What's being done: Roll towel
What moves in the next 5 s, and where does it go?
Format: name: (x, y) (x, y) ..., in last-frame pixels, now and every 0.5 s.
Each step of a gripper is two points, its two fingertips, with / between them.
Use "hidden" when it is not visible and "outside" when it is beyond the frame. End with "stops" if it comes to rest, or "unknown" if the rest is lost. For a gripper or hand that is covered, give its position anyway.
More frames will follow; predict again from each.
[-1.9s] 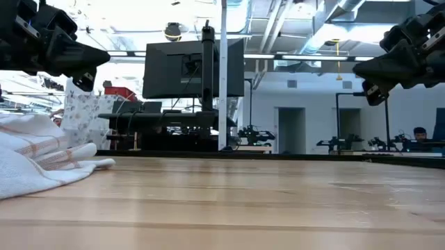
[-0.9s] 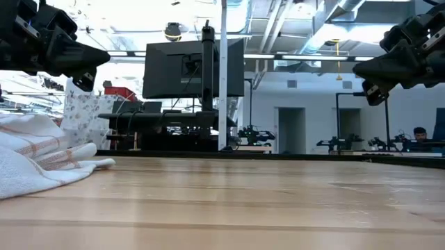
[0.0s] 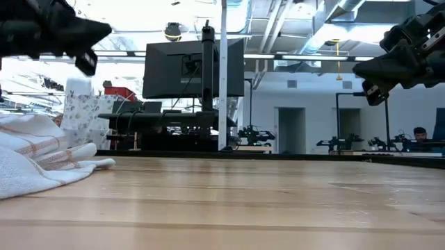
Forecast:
white towel with red checks: (38, 157) (38, 157) (38, 157) (38, 157) (38, 158) (71, 141) (106, 131) (143, 148) (141, 149) (136, 152) (136, 160)
robot's left gripper: (112, 20)/(111, 20) (134, 30)/(134, 29) (41, 67)/(42, 65) (21, 90)/(31, 89) (13, 135)/(30, 138) (56, 109)/(56, 109) (177, 1)/(177, 1) (181, 18)/(181, 18) (180, 17)/(180, 17) (135, 31)/(135, 31) (138, 34)/(138, 34)
robot's right gripper: (354, 70)/(353, 72) (354, 70)/(353, 72) (354, 70)/(353, 72) (354, 70)/(353, 72) (354, 70)/(353, 72) (354, 70)/(353, 72) (353, 45)/(352, 48) (345, 51)/(345, 51) (266, 121)/(266, 121) (274, 175)/(274, 175) (353, 147)/(353, 147)

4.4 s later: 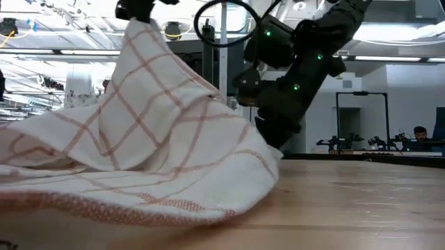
white towel with red checks: (136, 150) (136, 158) (137, 165) (143, 170) (250, 173) (281, 178) (289, 182) (292, 184) (287, 181) (275, 175) (246, 163)
robot's left gripper: (149, 29)/(149, 29) (137, 32)/(137, 32) (151, 40)/(151, 40) (147, 50)/(147, 50) (138, 59)/(138, 59) (142, 62)/(142, 62) (178, 60)/(182, 54) (186, 115)/(190, 114) (183, 140)/(183, 142) (166, 91)/(166, 91) (127, 77)/(127, 77)
robot's right gripper: (256, 172)/(256, 172) (341, 152)/(341, 152) (290, 112)/(290, 112) (308, 176)/(308, 176) (424, 163)/(424, 163) (391, 120)/(391, 120) (356, 131)/(356, 132) (353, 141)/(351, 147) (367, 147)/(363, 153) (330, 134)/(329, 139) (344, 185)/(340, 184)

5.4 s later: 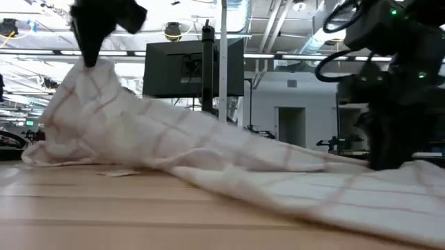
white towel with red checks: (229, 154) (195, 135) (198, 170) (222, 184) (222, 184) (233, 189) (250, 179) (242, 176) (181, 166) (214, 189) (226, 196)
robot's left gripper: (97, 64)/(97, 64) (11, 4)/(11, 3) outside outside (110, 137)/(114, 133) (103, 167)/(105, 166) (105, 159)/(107, 160) (85, 151)/(87, 149) (82, 183)/(94, 173) (141, 126)/(152, 112) (176, 130)/(181, 125)
robot's right gripper: (397, 187)/(387, 185) (436, 174)/(423, 171) (416, 167)/(406, 166) (411, 163)/(404, 164) (419, 150)/(424, 161) outside outside (406, 161)/(414, 166) (319, 169)/(325, 170) (283, 112)/(287, 118) (360, 100)/(360, 110)

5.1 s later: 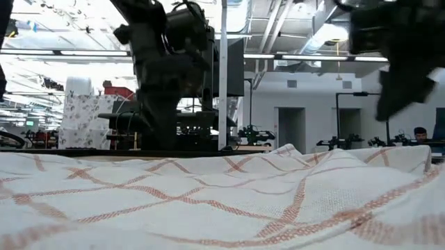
white towel with red checks: (226, 196) (234, 194) (242, 191) (243, 191) (243, 191) (243, 191) (231, 193) (222, 195) stops
robot's left gripper: (177, 140)/(181, 136) (170, 163)/(171, 163) (154, 160)/(155, 161) (167, 149)/(168, 148) (156, 153)/(156, 154) (124, 148)/(123, 146) (103, 168)/(110, 163) (135, 170)/(149, 159) (157, 113)/(162, 110) (190, 151)/(194, 151) (169, 160)/(175, 161)
robot's right gripper: (379, 112)/(378, 121) (361, 186)/(363, 188) outside/(440, 159) (408, 72)/(395, 102) (384, 130)/(385, 147) (331, 135)/(340, 137) (304, 173)/(308, 174) (255, 141)/(258, 145) (279, 80)/(282, 88) (355, 169)/(369, 176) (435, 191)/outside

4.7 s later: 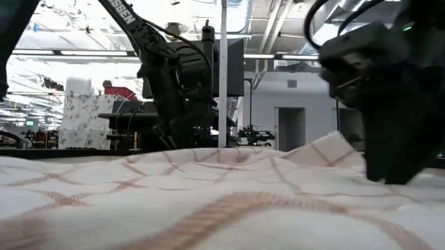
robot's left gripper: (180, 164)/(185, 165) (170, 149)/(176, 149) (161, 75)/(164, 68) (75, 46)/(72, 28) outside (19, 169)/(17, 150) (2, 184)/outside outside outside outside outside
robot's right gripper: (386, 184)/(403, 192) (402, 167)/(415, 176) (401, 57)/(398, 81) outside outside outside (396, 66)/(380, 85) (342, 133)/(337, 137) (360, 166)/(354, 166) (372, 167)/(364, 167) (368, 165)/(360, 165)

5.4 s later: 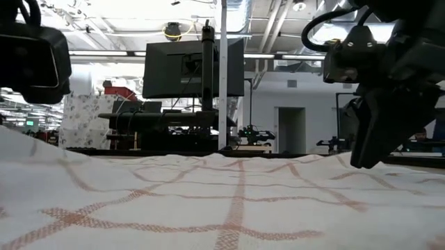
white towel with red checks: (218, 198) (214, 179) (211, 167) (214, 189) (214, 192) (214, 195) (218, 194) (224, 190) stops
robot's left gripper: outside outside outside outside (81, 88)/(91, 73) (141, 151)/(149, 147) (159, 156)/(165, 154) (177, 108)/(181, 104) (183, 54)/(186, 43) (165, 34)/(169, 19) (152, 43)/(155, 27)
robot's right gripper: (363, 165)/(355, 165) (353, 167)/(347, 166) (348, 169)/(342, 166) (359, 168)/(351, 168) (331, 156)/(331, 160) (316, 164)/(322, 167) (305, 162)/(312, 163) (289, 91)/(293, 102) outside/(388, 21) outside outside

